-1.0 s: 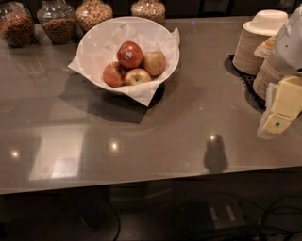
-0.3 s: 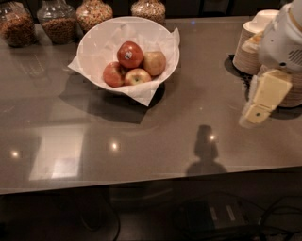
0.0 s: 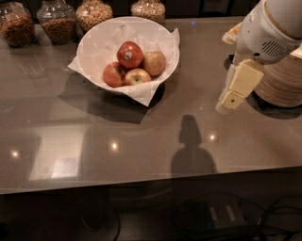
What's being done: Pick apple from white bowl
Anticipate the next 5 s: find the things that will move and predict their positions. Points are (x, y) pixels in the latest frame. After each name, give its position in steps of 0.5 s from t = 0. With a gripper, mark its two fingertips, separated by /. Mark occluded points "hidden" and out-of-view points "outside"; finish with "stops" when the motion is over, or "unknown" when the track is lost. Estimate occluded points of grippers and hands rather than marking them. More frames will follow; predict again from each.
robot gripper: (221, 110)/(224, 39) (194, 93)/(203, 27) (171, 81)/(183, 19) (152, 75)/(166, 16) (140, 73)/(156, 16) (128, 72)/(146, 17) (122, 72)/(140, 20) (120, 73)/(138, 25) (118, 74)/(135, 31) (121, 69)/(134, 41) (123, 67)/(134, 39)

